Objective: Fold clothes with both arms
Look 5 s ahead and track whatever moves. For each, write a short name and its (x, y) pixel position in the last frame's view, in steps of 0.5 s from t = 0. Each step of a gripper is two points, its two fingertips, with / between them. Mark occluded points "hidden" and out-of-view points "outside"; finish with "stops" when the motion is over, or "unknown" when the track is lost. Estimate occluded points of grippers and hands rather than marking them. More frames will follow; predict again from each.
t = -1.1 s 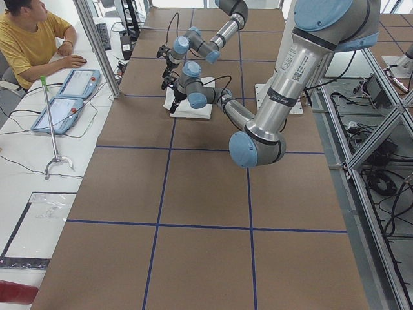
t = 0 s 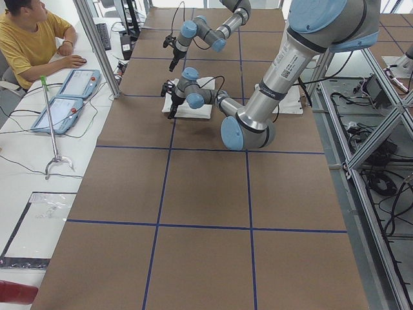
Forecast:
robot's left gripper: (169, 119)/(172, 108) (145, 127)/(148, 117) (145, 121)/(150, 111) (161, 118)/(170, 108) (156, 153)/(170, 140) (171, 198)/(181, 179) (179, 209)/(187, 188) (182, 213)/(189, 191) (190, 220)/(195, 198) stops
robot's right gripper: (171, 72)/(177, 63) (172, 72)/(178, 64) (175, 71)/(180, 63) (183, 47)/(184, 40) (196, 17)/(194, 10) (218, 8)/(216, 2) stops

